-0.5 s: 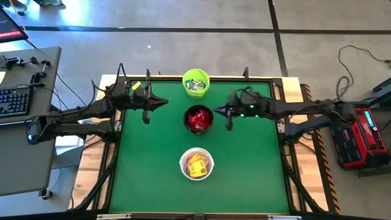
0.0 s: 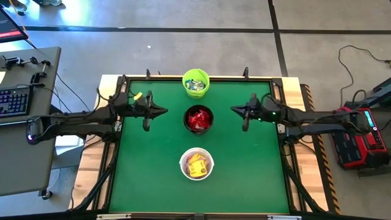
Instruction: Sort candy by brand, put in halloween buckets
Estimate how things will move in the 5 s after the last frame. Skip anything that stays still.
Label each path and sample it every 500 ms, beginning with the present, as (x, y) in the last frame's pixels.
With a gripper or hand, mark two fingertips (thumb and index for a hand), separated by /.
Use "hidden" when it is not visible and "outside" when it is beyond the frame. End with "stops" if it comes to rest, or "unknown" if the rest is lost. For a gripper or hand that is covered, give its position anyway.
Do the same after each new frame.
gloved human hand: outside outside outside outside outside outside outside (10, 134)/(21, 128) (14, 133)/(23, 127) (18, 132)/(25, 126) (21, 131)/(27, 125)
robot's left gripper: (168, 110)/(168, 110) (161, 112)/(161, 112) (150, 109)/(150, 109) (152, 109)/(152, 109) stops
robot's right gripper: (230, 108)/(230, 108) (242, 107)/(242, 107) (248, 108)/(248, 108) (249, 109)/(249, 109) (251, 104)/(251, 104) stops

